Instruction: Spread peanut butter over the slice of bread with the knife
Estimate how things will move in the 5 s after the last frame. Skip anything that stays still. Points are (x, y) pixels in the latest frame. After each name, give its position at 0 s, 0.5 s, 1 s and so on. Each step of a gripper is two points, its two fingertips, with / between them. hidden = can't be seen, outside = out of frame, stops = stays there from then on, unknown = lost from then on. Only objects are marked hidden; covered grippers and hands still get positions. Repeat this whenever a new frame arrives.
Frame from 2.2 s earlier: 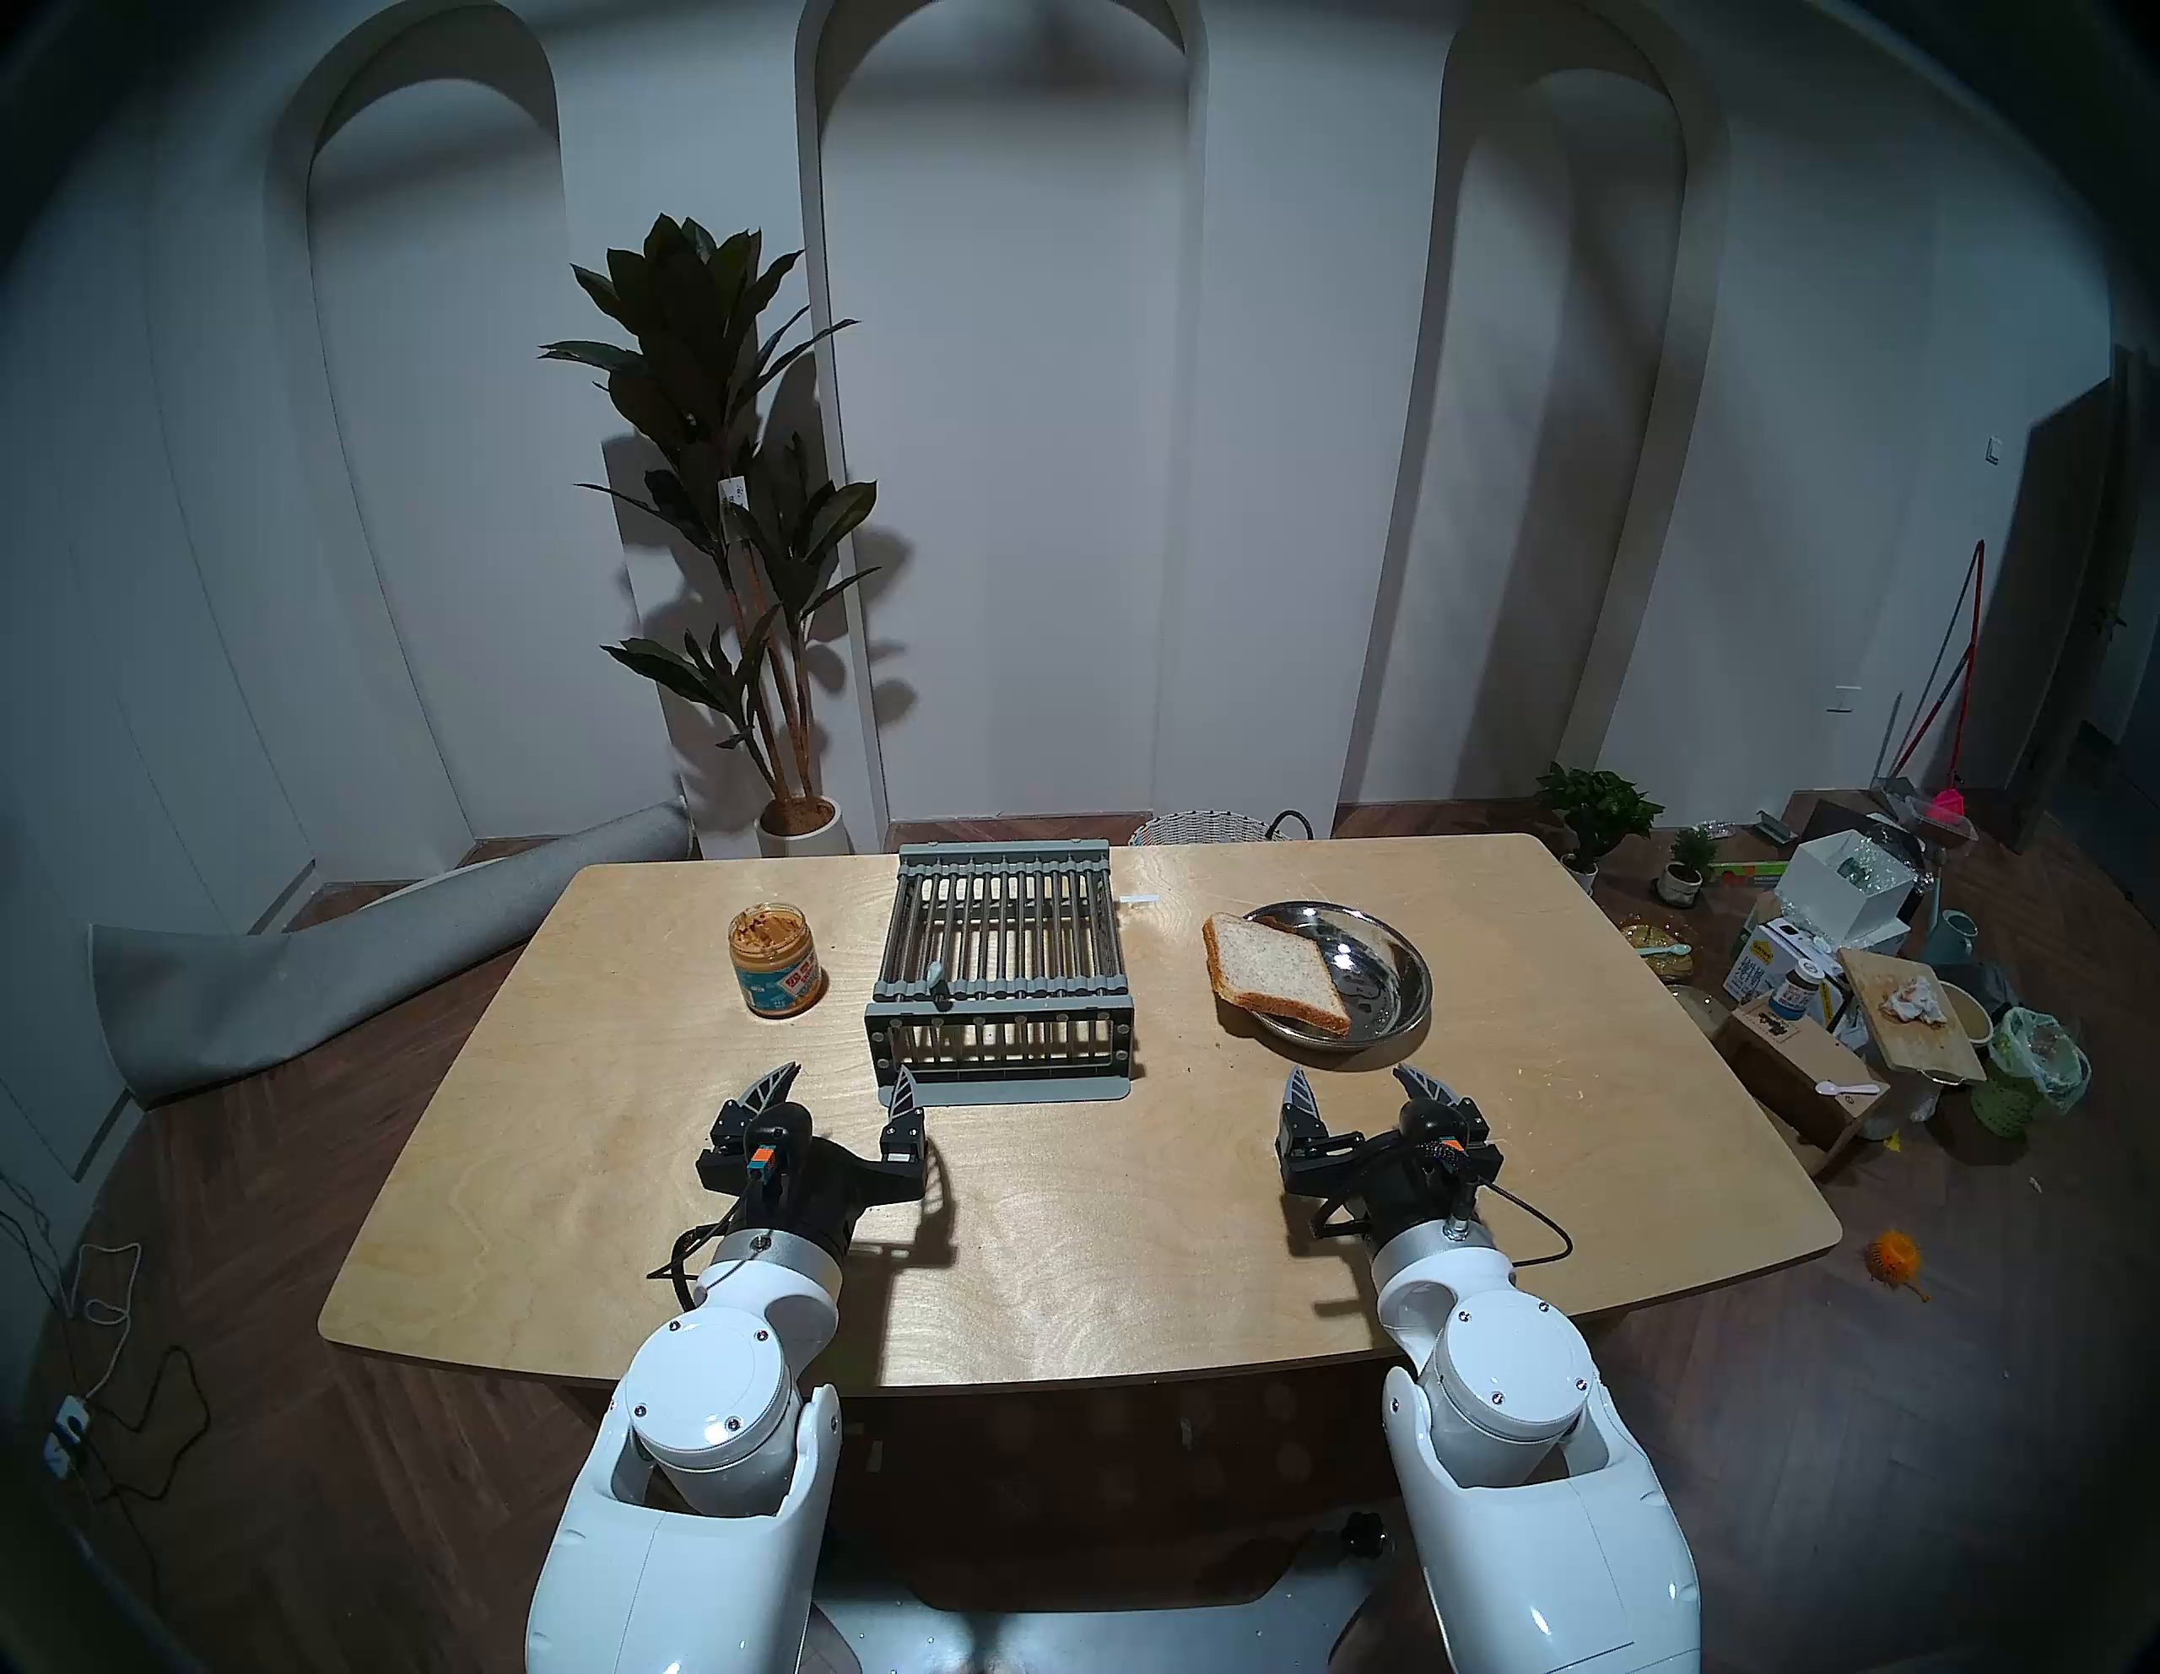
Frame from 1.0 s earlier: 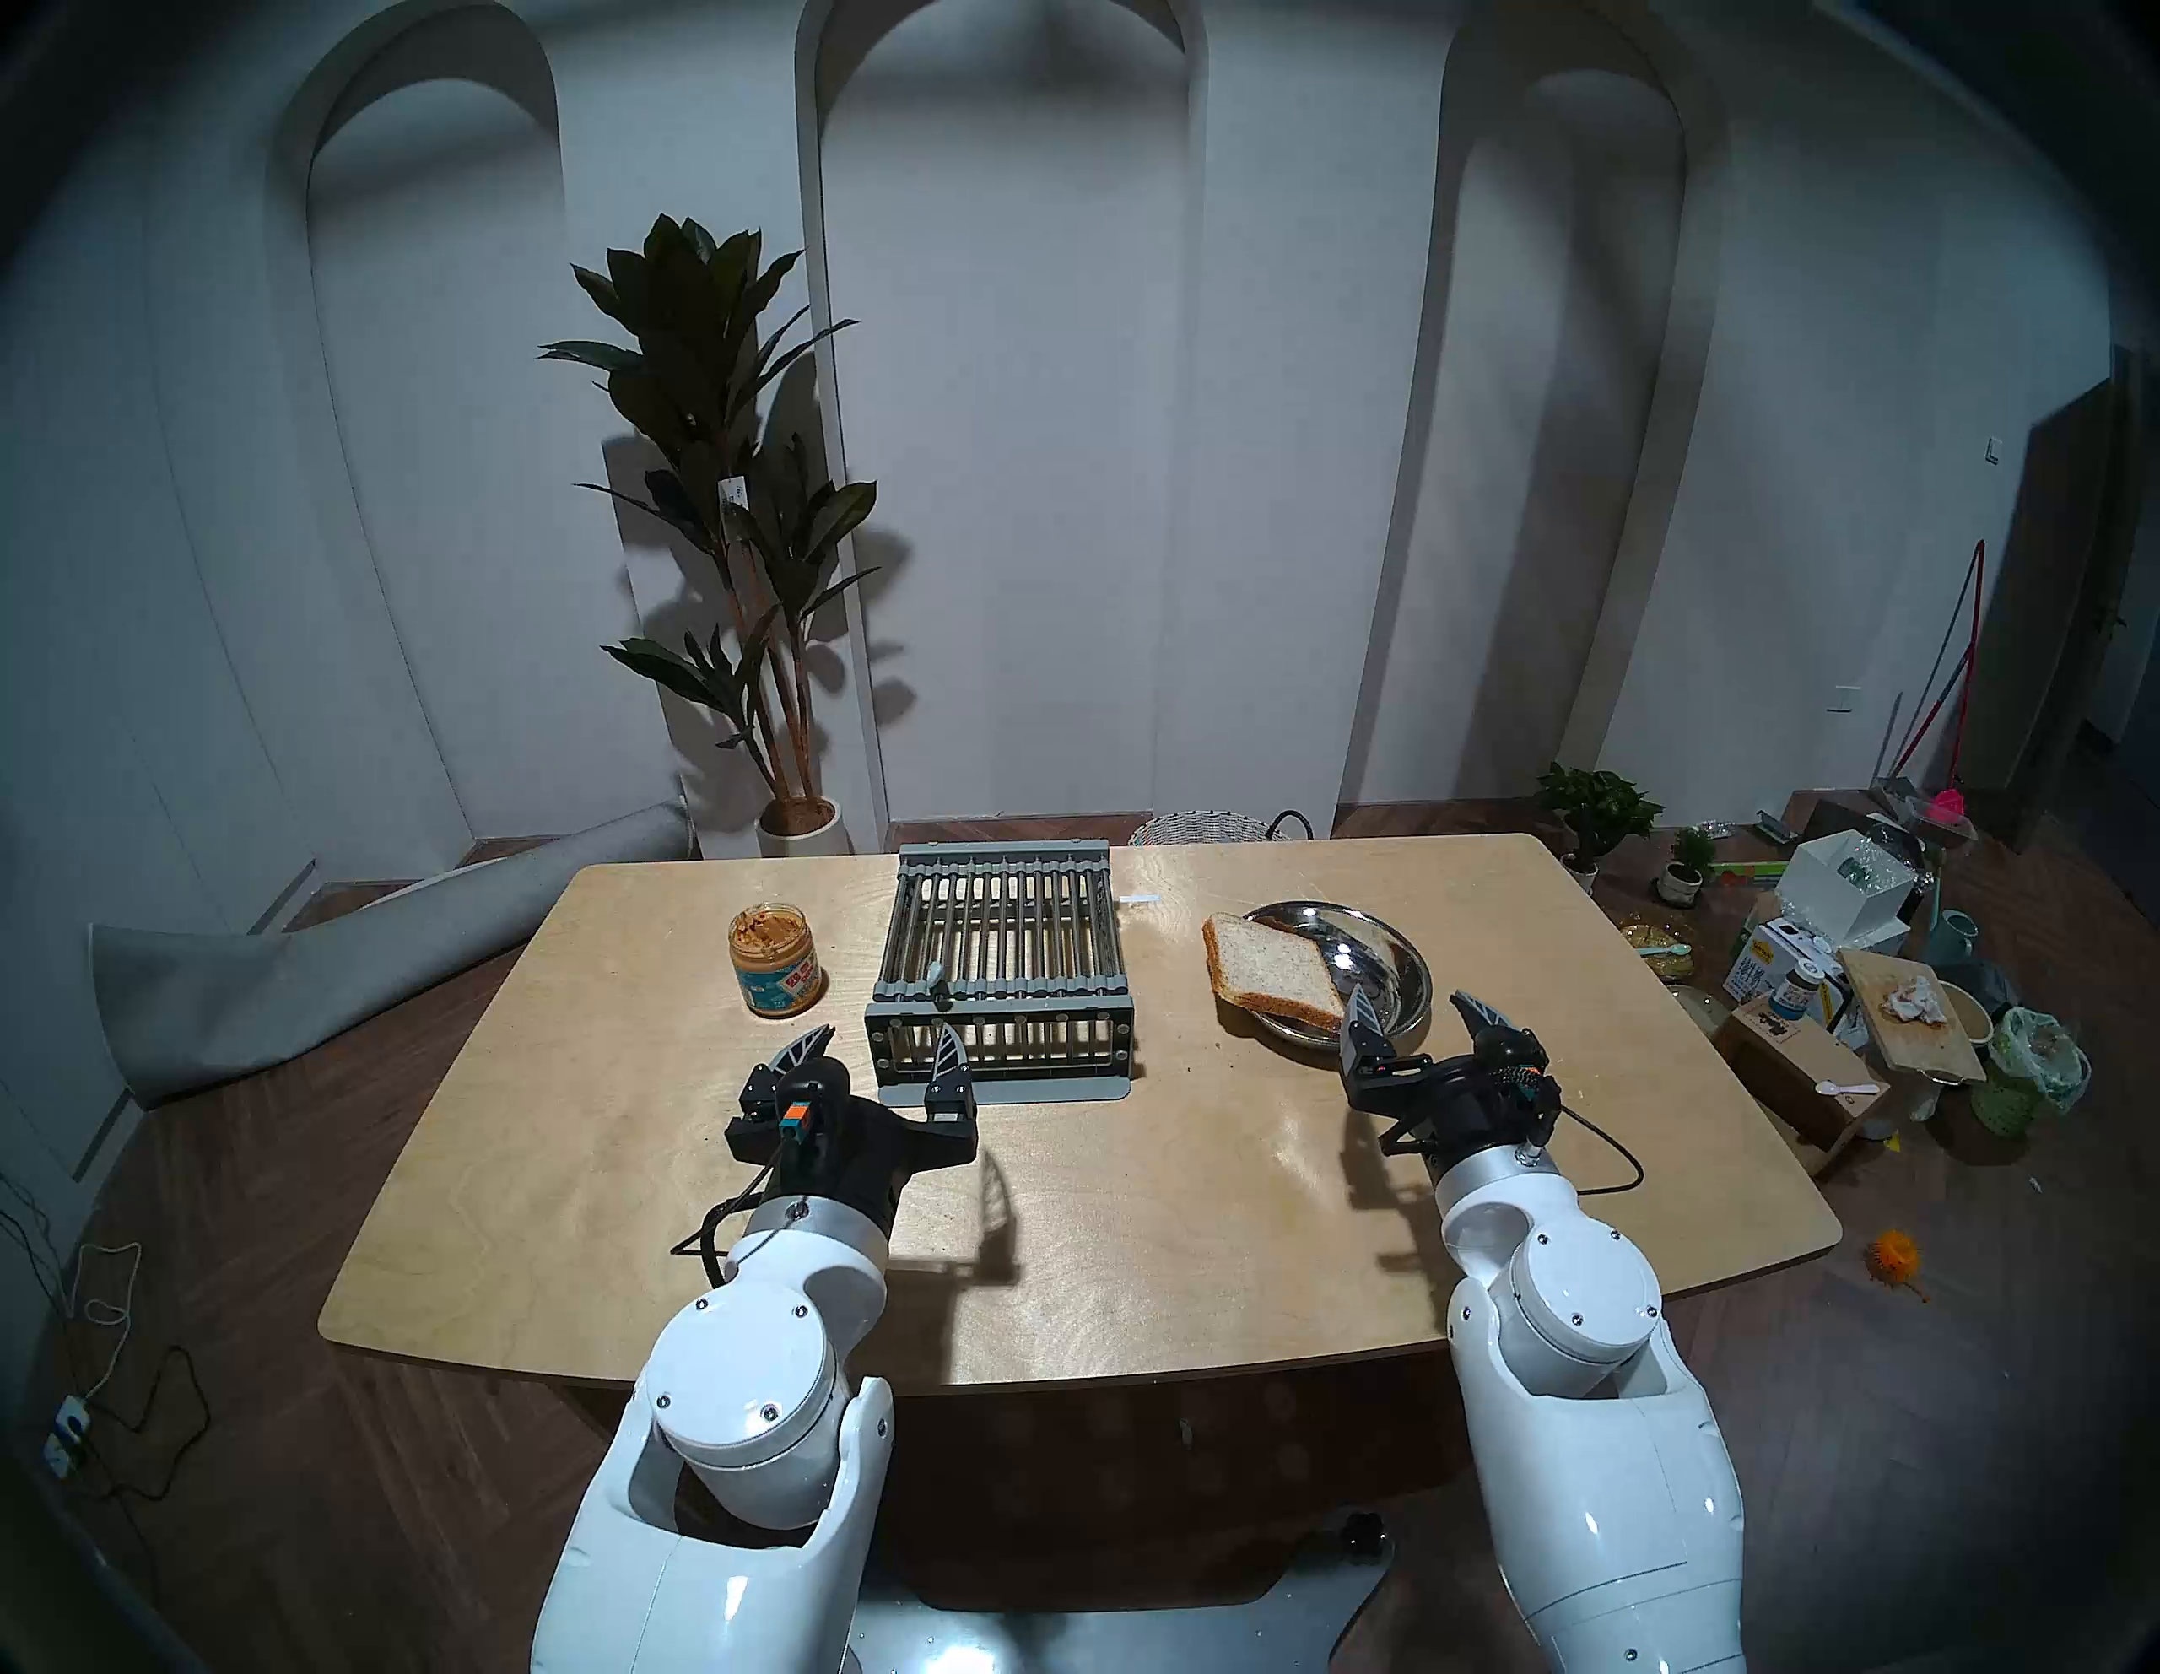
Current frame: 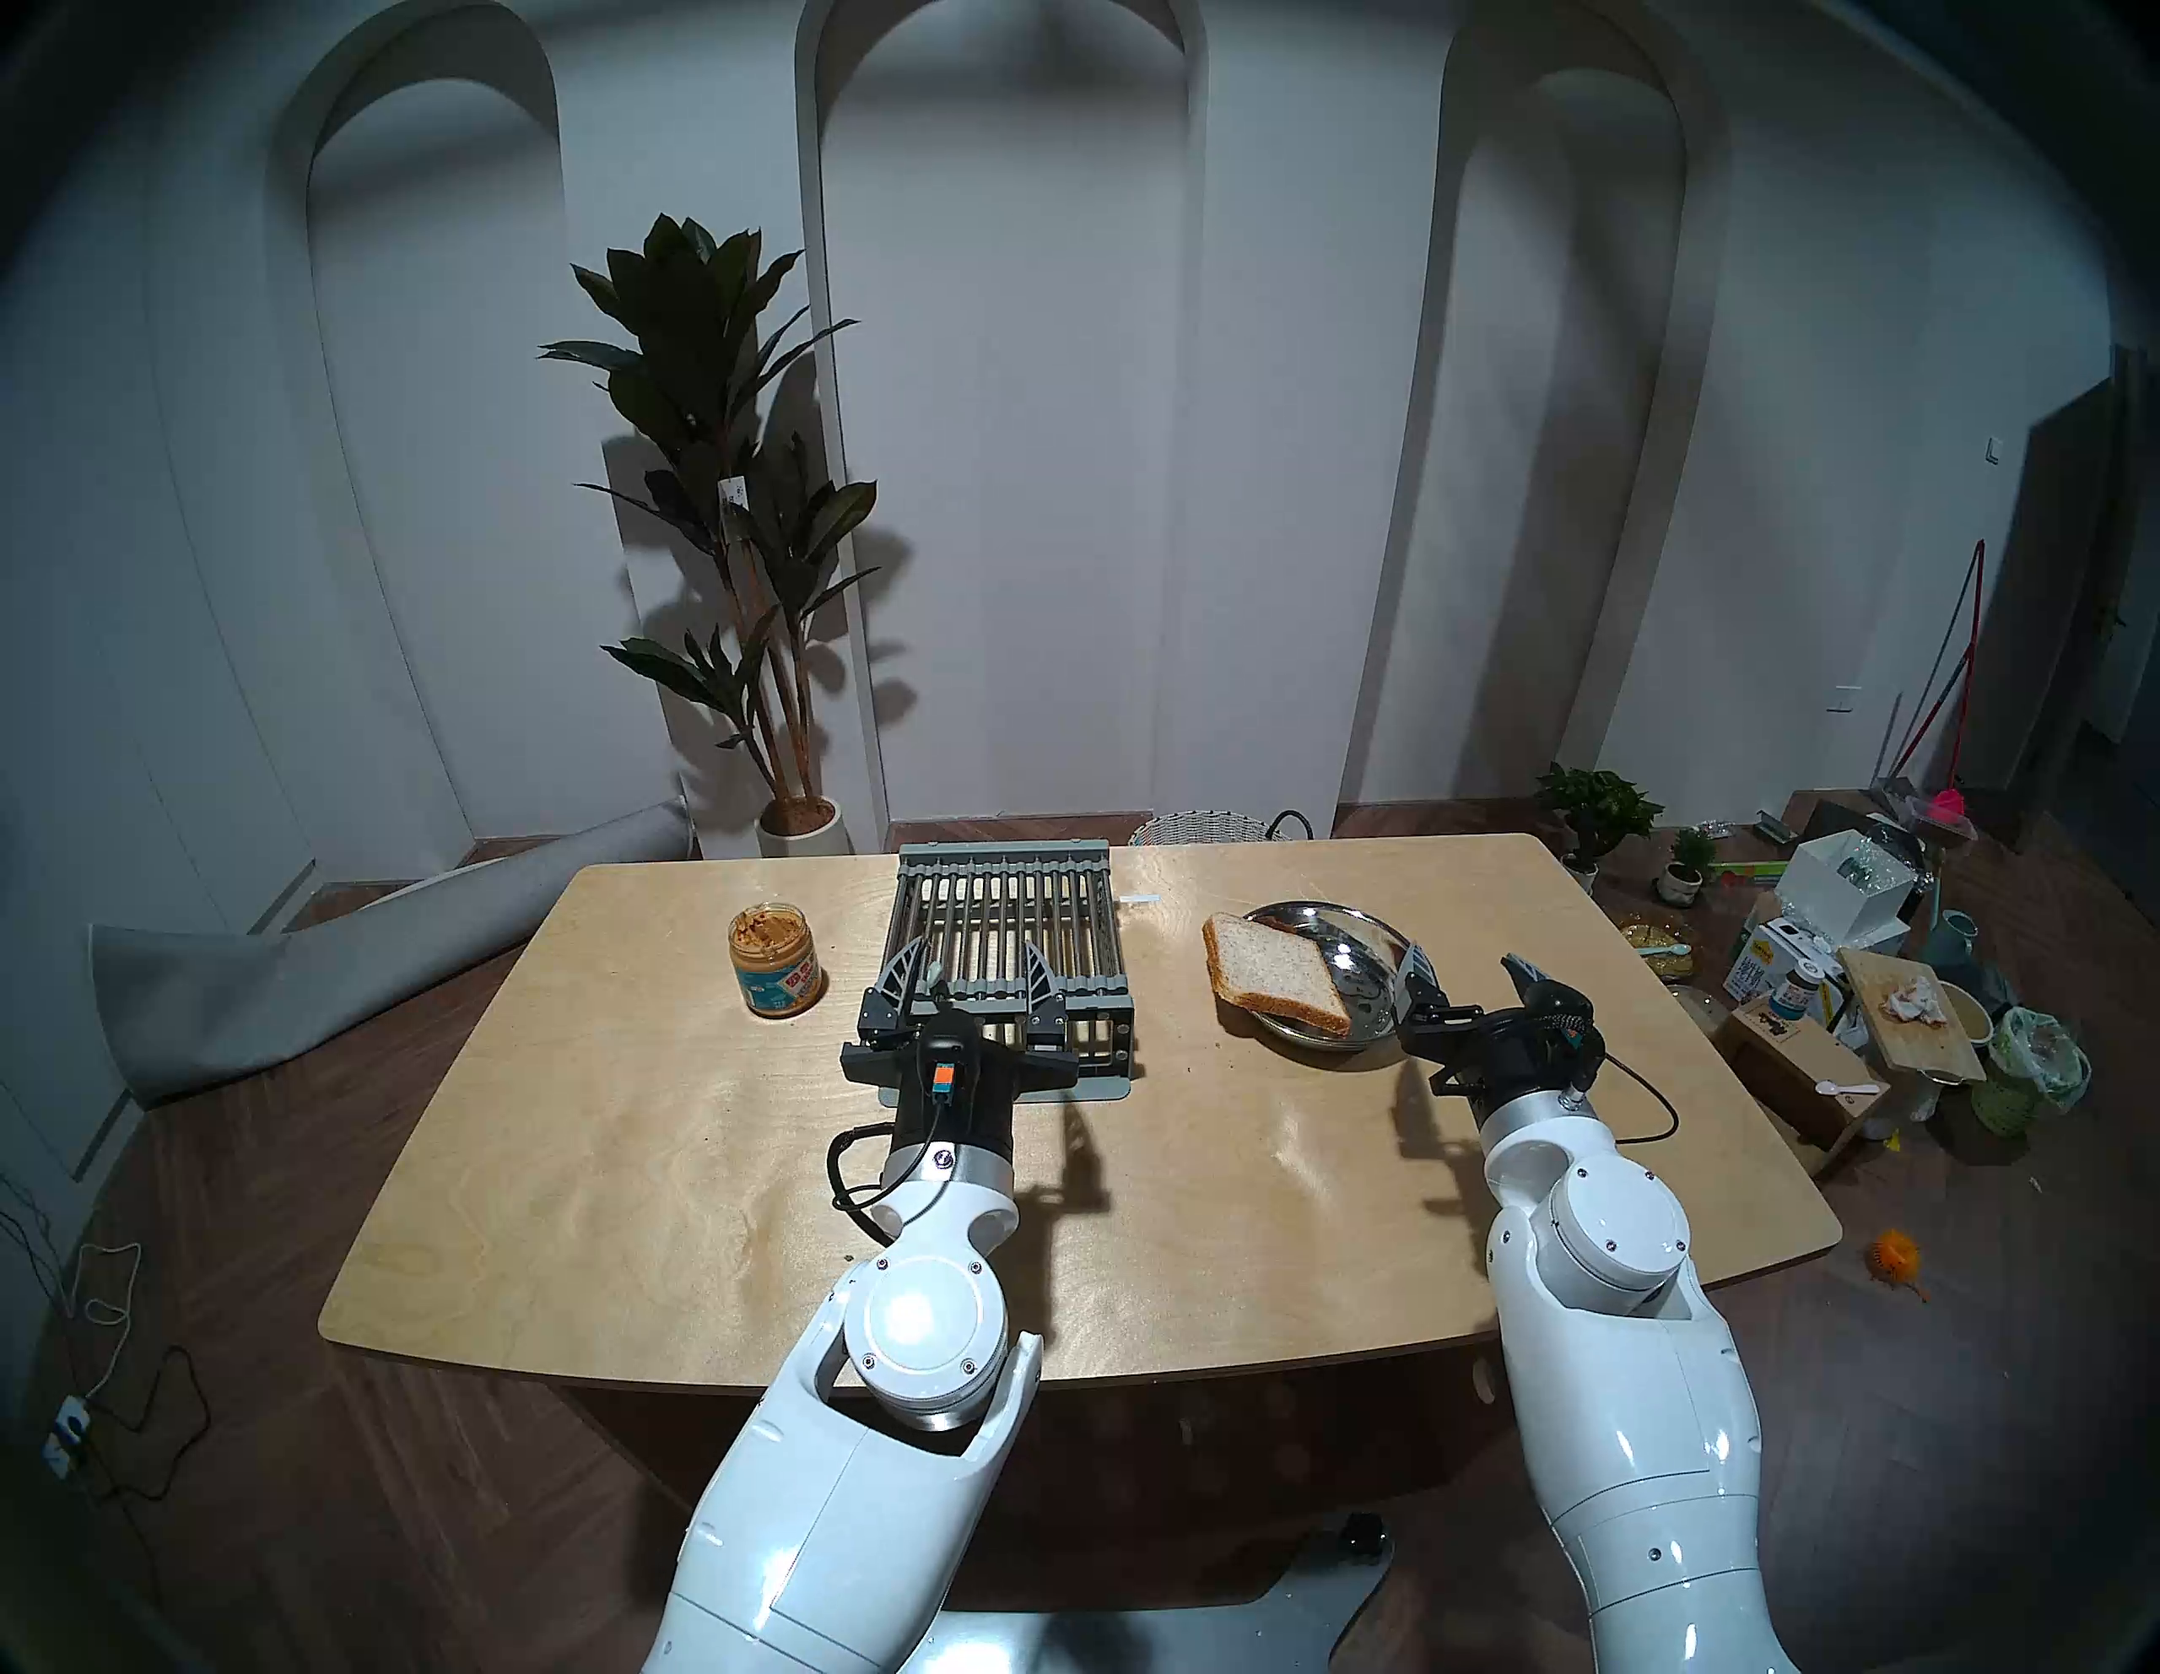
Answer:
knife with grey-green handle: (942, 955) (942, 955) (942, 955) (942, 955) (942, 955) (942, 955) (946, 951) (952, 942) (953, 930) (960, 890) (957, 851)
robot's left gripper: (916, 944)/(1020, 947) (895, 933)/(990, 927) (897, 934)/(957, 923) (871, 939)/(968, 916) (897, 952)/(984, 934) (912, 948)/(991, 934) (920, 947)/(983, 935) (933, 943)/(968, 936) (944, 940)/(948, 939) (944, 878)/(947, 878) (976, 818)/(980, 818)
robot's right gripper: (1491, 950)/(1402, 940) (1518, 924)/(1429, 913) (1537, 909)/(1449, 894) (1534, 903)/(1447, 886) (1537, 897)/(1449, 879) (1547, 893)/(1458, 874) (1556, 897)/(1467, 877) stops

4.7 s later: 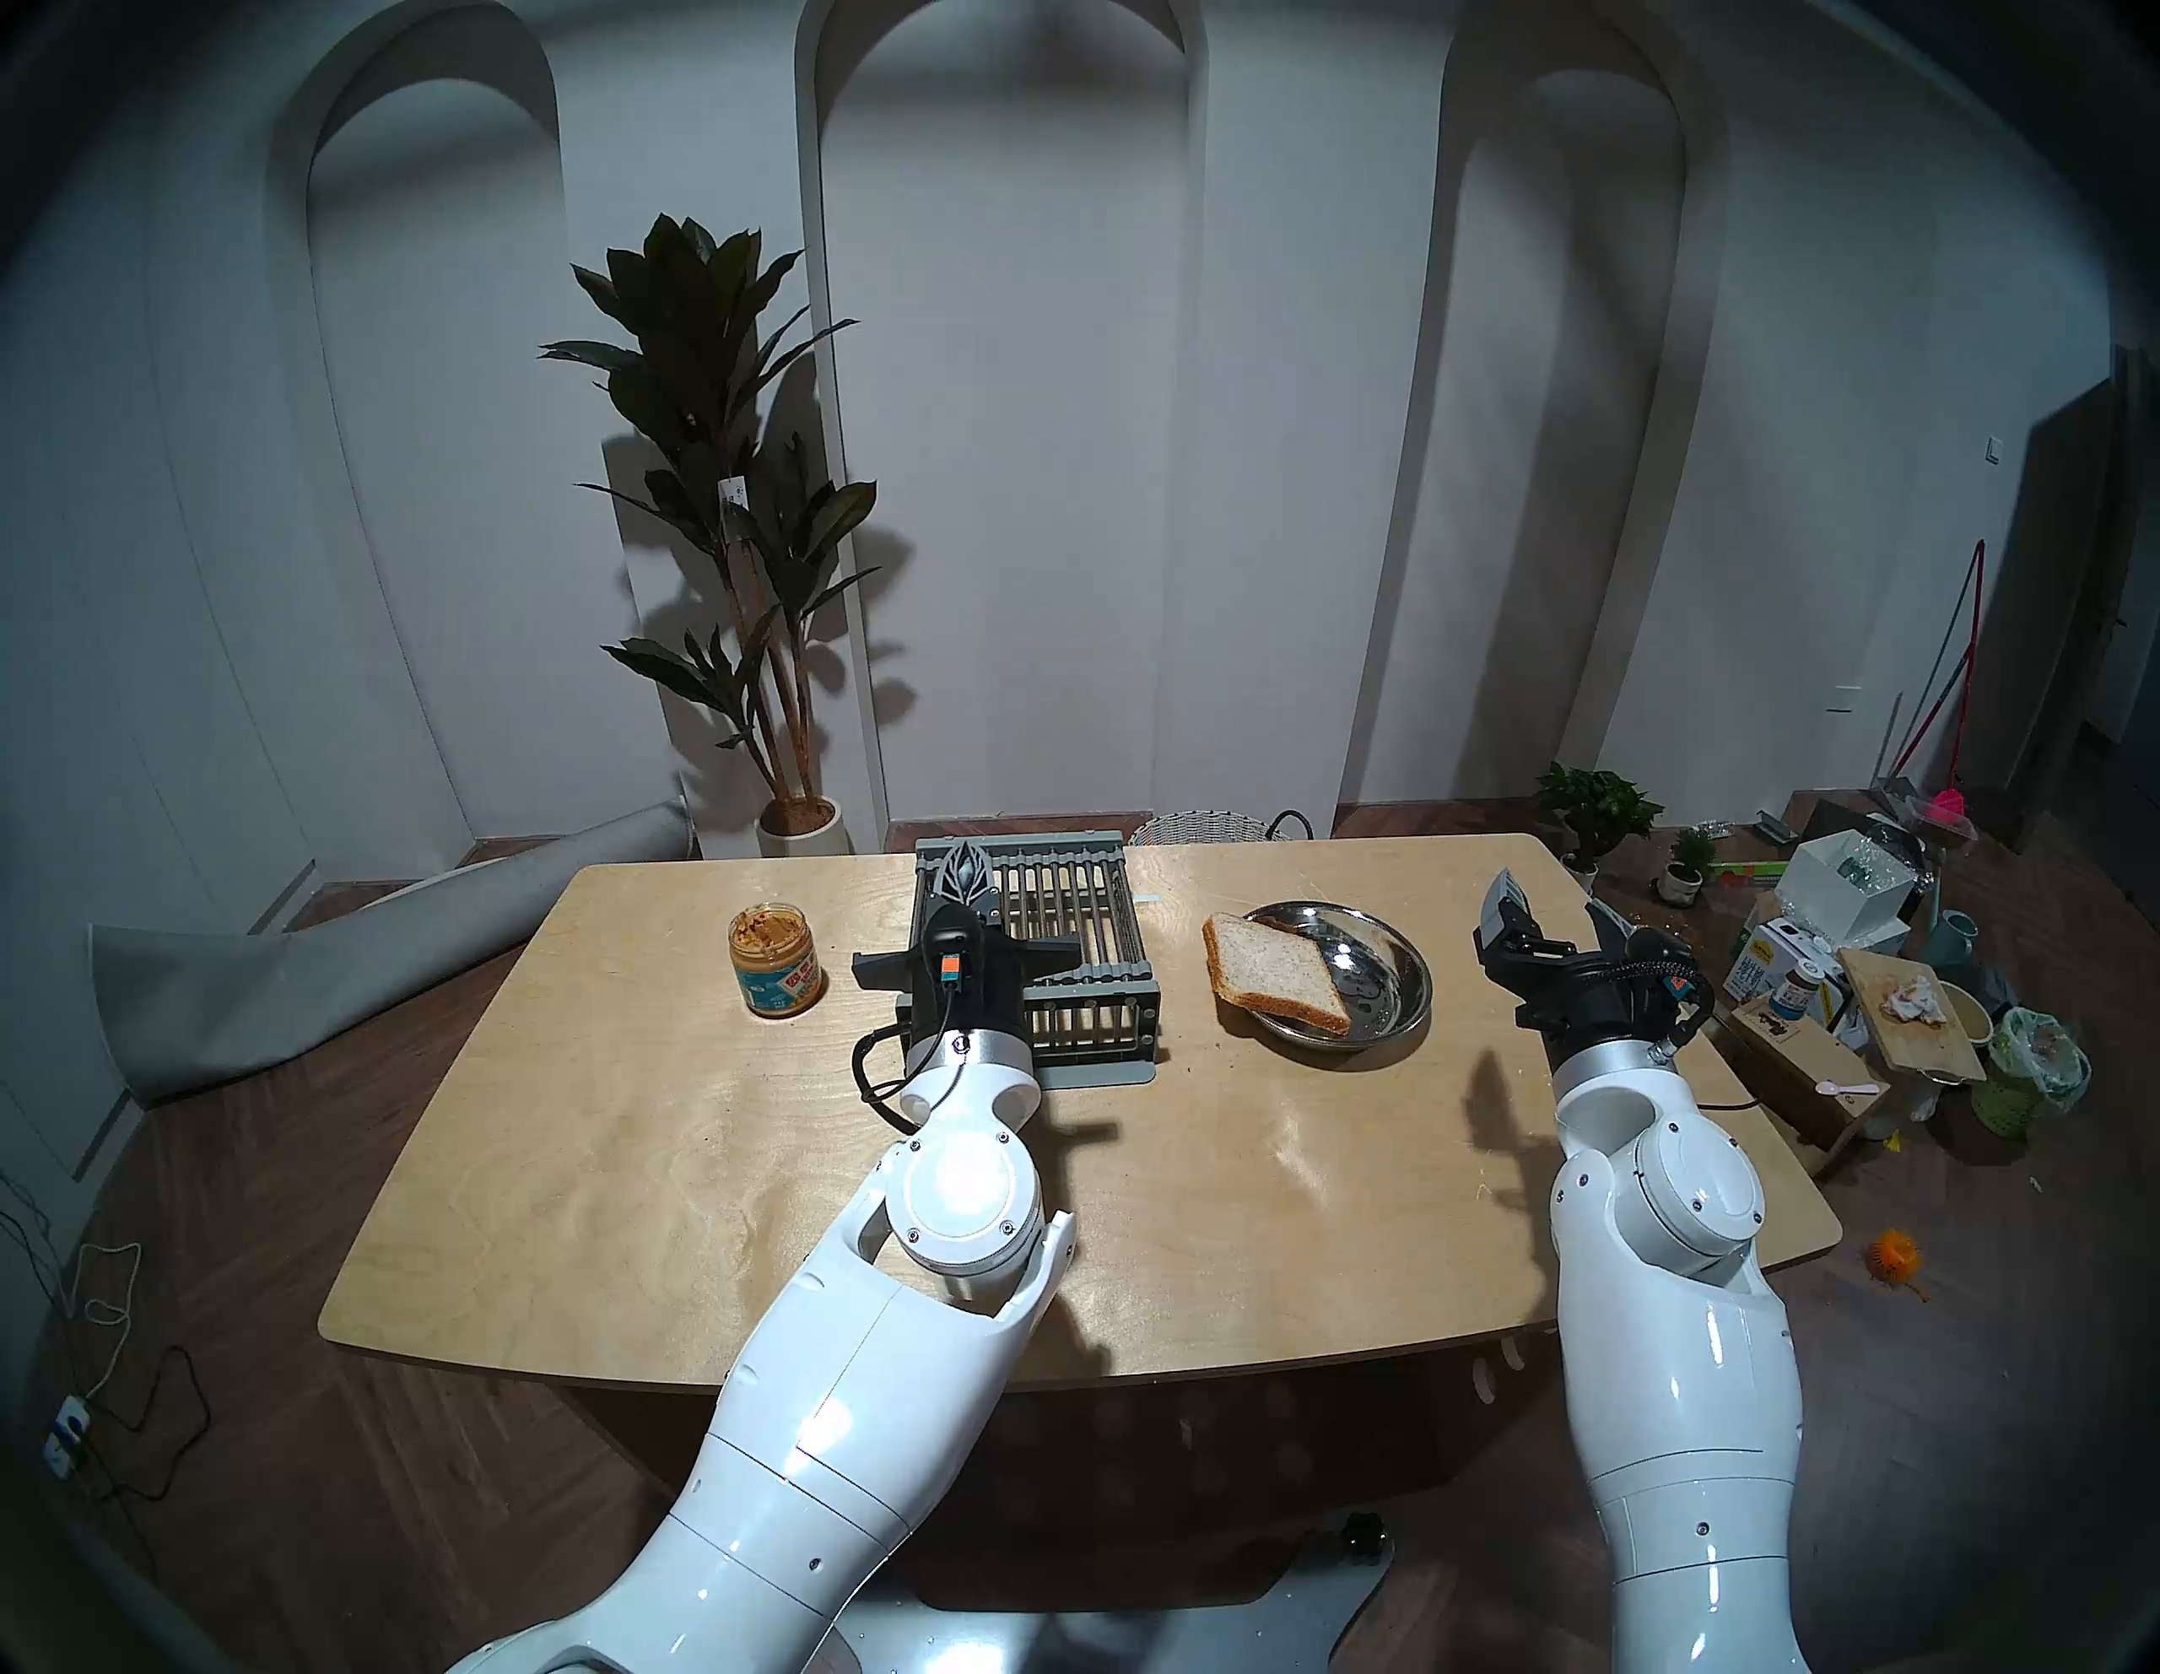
knife with grey-green handle: (965, 867) (952, 840) (857, 847) hidden hidden hidden hidden hidden hidden hidden hidden
robot's left gripper: (955, 849)/(958, 849) (944, 815)/(947, 816) (860, 810)/(863, 811) (829, 854)/(832, 856) (797, 884)/(799, 887) (804, 877)/(806, 880) (817, 863)/(819, 866) (833, 864)/(834, 867) (831, 861)/(833, 863) (820, 877)/(822, 879) (823, 894)/(824, 896)
robot's right gripper: (1576, 894)/(1490, 866) (1547, 893)/(1462, 869) (1500, 895)/(1415, 876) (1469, 902)/(1383, 885) (1459, 914)/(1372, 896) stops

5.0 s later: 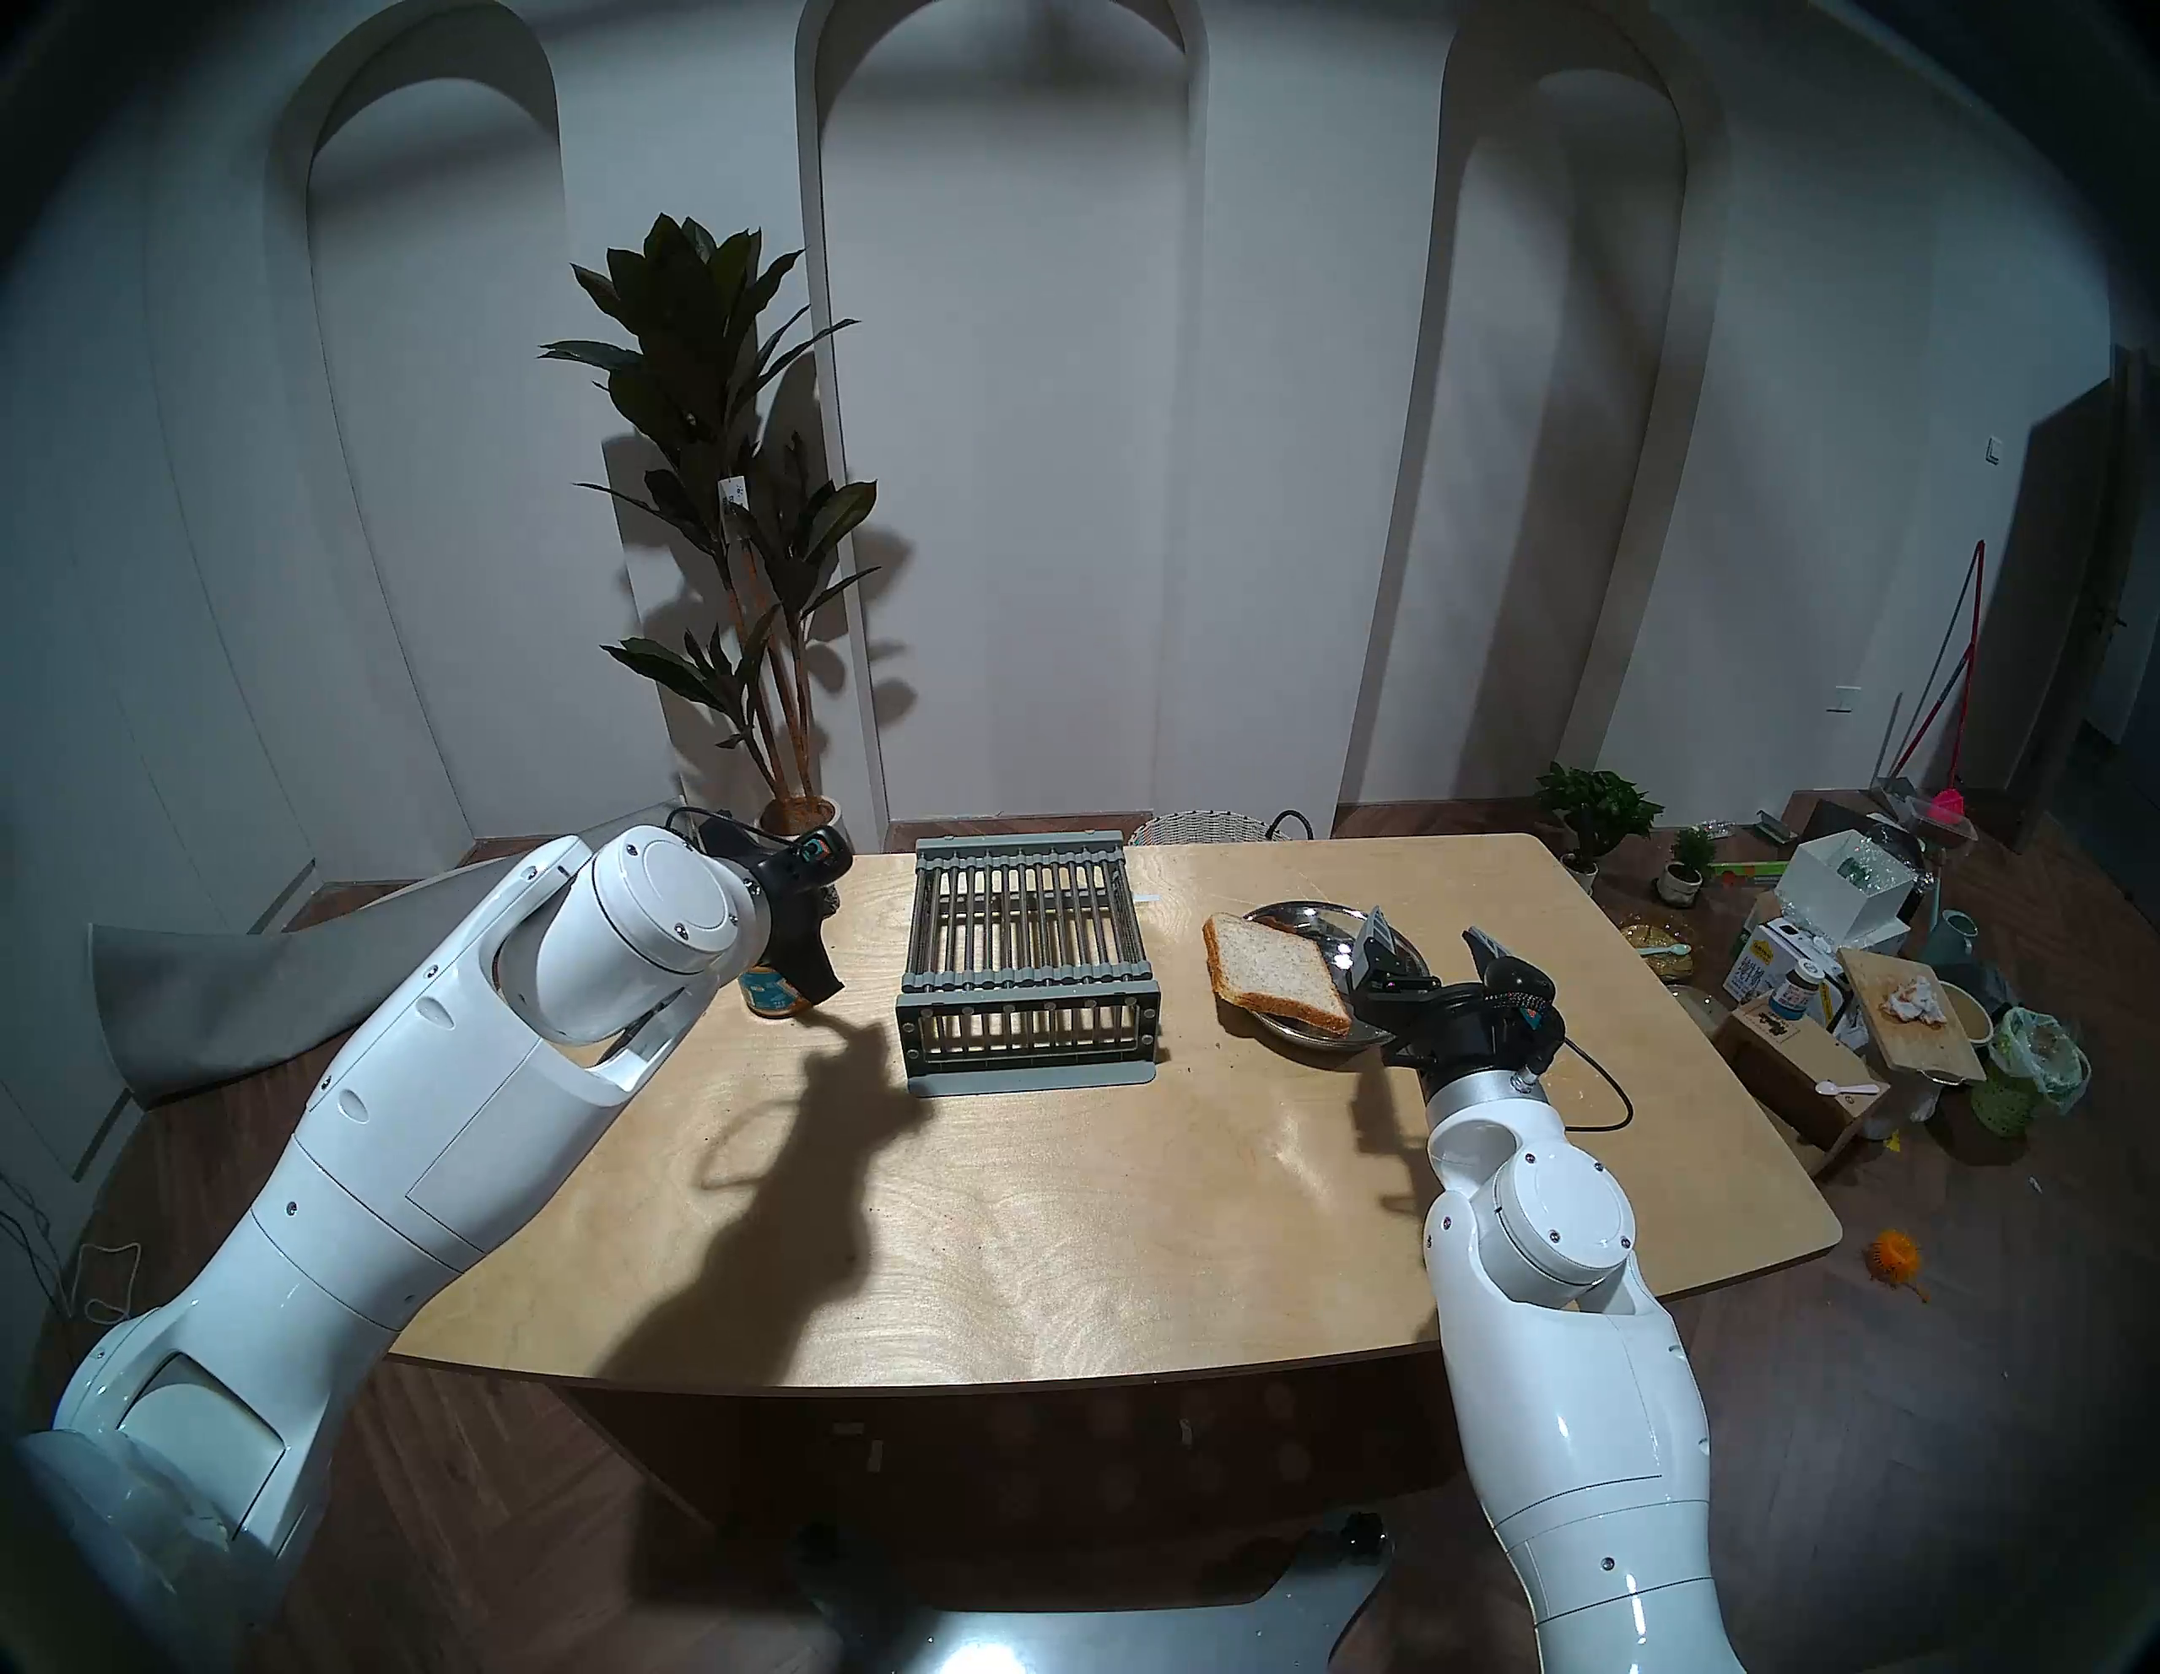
robot's left gripper: (823, 894)/(824, 896) (840, 918)/(841, 921) (838, 921)/(840, 923) (836, 926)/(838, 929) (836, 935)/(837, 937) (829, 923)/(830, 925) (831, 908)/(833, 911) (819, 911)/(820, 914) (814, 904)/(815, 906) stops

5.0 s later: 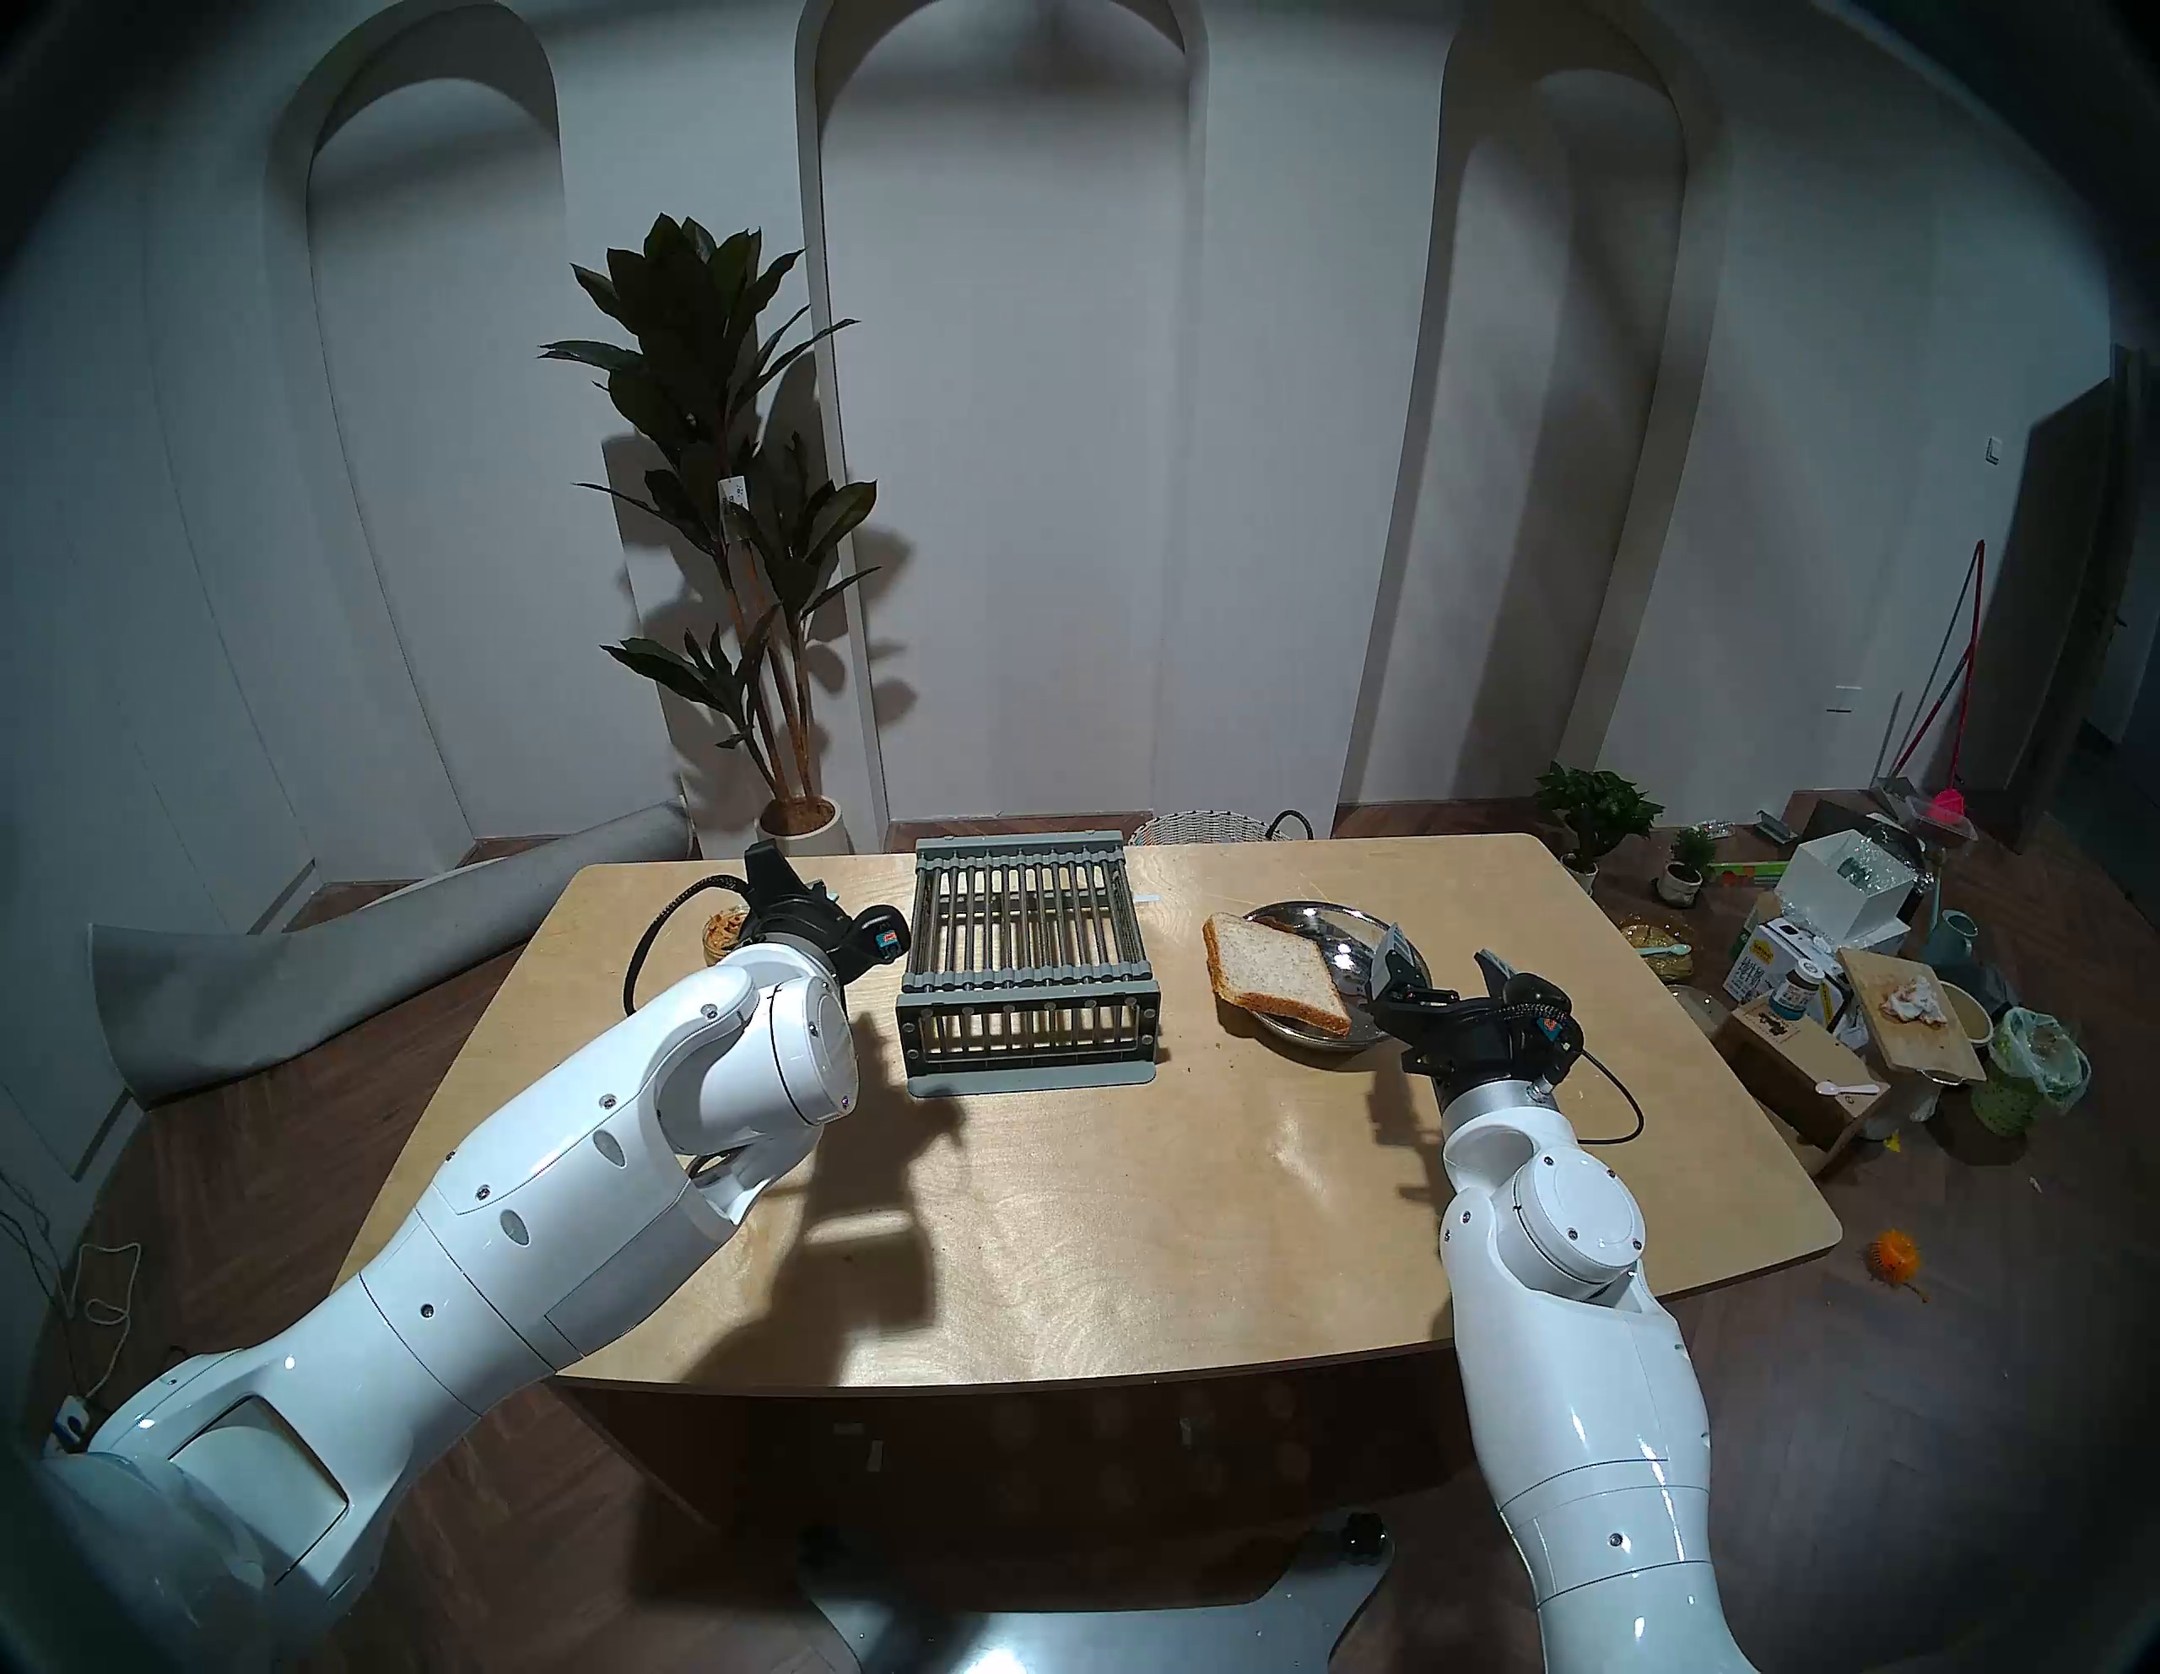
knife with grey-green handle: hidden hidden hidden hidden (962, 739) (1016, 773) (1076, 770) (1136, 768) (1186, 768) (1195, 786) (1210, 839)
robot's left gripper: (813, 893)/(814, 895) (859, 884)/(860, 887) (893, 842)/(894, 845) (945, 733)/(948, 736) (956, 688)/(959, 689) (1000, 716)/(1003, 717) (1088, 734)/(1090, 735) (1148, 714)/(1150, 714) (1161, 699)/(1164, 699) (1164, 718)/(1167, 718) (1182, 782)/(1184, 782)
robot's right gripper: (1465, 946)/(1381, 923) (1479, 946)/(1397, 922) (1488, 944)/(1405, 920) (1482, 913)/(1399, 892) (1500, 888)/(1418, 869) (1525, 910)/(1457, 879) (1498, 993)/(1445, 961) (1501, 1033)/(1462, 1000) (1475, 1008)/(1440, 975) (1446, 1000)/(1413, 965) (1434, 990)/(1402, 955)

